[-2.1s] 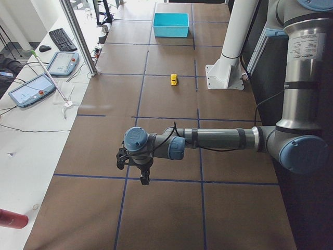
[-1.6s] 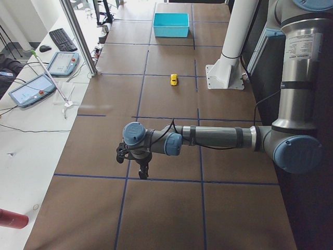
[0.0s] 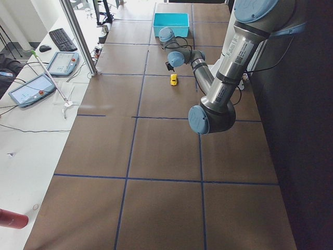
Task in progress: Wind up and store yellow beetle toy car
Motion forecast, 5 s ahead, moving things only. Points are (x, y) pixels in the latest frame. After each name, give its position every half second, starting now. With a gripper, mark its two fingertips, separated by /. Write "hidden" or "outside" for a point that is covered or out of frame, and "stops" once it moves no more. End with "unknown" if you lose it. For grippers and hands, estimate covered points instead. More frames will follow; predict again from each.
yellow beetle toy car: (174, 80) (174, 80) (174, 80) (174, 80) (174, 80) (174, 80) (174, 80) (174, 80) (174, 80) (172, 77) (168, 73)
robot's left gripper: (173, 72)/(184, 65) (170, 63)/(182, 59) (168, 63)/(180, 63) (166, 65)/(178, 66) (167, 71)/(178, 72) (166, 73)/(178, 75) (169, 74)/(180, 75) (169, 75)/(180, 76) (171, 76)/(179, 77) (170, 75)/(176, 75) (165, 69)/(171, 69)

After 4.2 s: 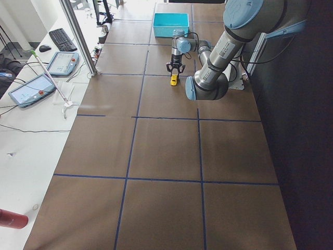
yellow beetle toy car: (174, 80) (171, 76) (167, 72) (167, 72) (167, 72) (167, 72) (166, 73) (166, 74) (165, 76) (165, 77) (166, 79)
robot's left gripper: (171, 76)/(177, 77) (168, 73)/(174, 73) (164, 68)/(170, 69) (163, 67)/(169, 67) (163, 68)/(169, 68) (163, 68)/(169, 68) (163, 69)/(169, 69) (162, 70)/(169, 70) (162, 72)/(168, 72) stops

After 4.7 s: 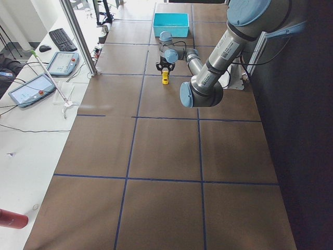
yellow beetle toy car: (165, 78) (166, 80) (166, 81) (166, 83) (167, 84) (167, 85) (167, 87) (167, 89) (167, 90) (167, 92) (167, 93)
robot's left gripper: (162, 74)/(168, 74) (162, 75)/(168, 75) (163, 77)/(169, 77) (163, 79)/(169, 79) (163, 80)/(170, 80) (164, 81)/(170, 81) (164, 83)/(171, 83) (163, 85)/(170, 85) (163, 88)/(170, 88) stops

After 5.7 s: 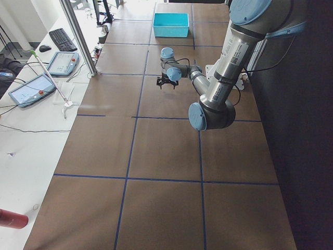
robot's left gripper: (161, 88)/(173, 88) (161, 88)/(173, 88) (156, 89)/(168, 89) (145, 104)/(158, 100) (138, 127)/(151, 119) (140, 155)/(151, 143) (142, 174)/(148, 157) (141, 191)/(144, 171) stops
robot's right gripper: (171, 1)/outside (171, 1)/outside (171, 1)/outside (171, 1)/outside (169, 0)/outside (168, 2)/outside (167, 9)/(161, 7) (163, 21)/(155, 18) (164, 30)/(155, 29) (169, 39)/(159, 38) (171, 41)/(161, 41)

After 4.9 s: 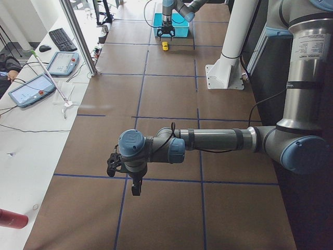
yellow beetle toy car: (165, 46) (165, 46) (165, 46) (165, 46) (165, 46) (165, 46) (165, 46) (165, 42) (165, 36) (168, 31) (170, 26)
robot's right gripper: (170, 41)/(160, 41) (172, 43)/(162, 44) (172, 44)/(162, 44) (172, 44)/(162, 44) (171, 44)/(161, 44) (170, 44)/(161, 45) (168, 45)/(162, 45) (166, 41)/(161, 41) (171, 22)/(166, 22) (178, 15)/(173, 15) (176, 21)/(171, 21)

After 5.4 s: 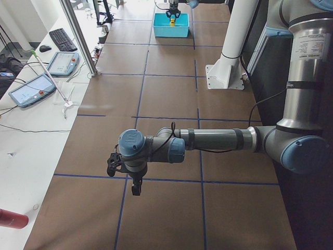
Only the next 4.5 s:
robot's right gripper: (175, 22)/(171, 22) (173, 25)/(169, 24) (173, 27)/(169, 26) (174, 27)/(169, 27) (176, 27)/(168, 27) (177, 21)/(168, 20) (178, 7)/(170, 5) outside outside outside

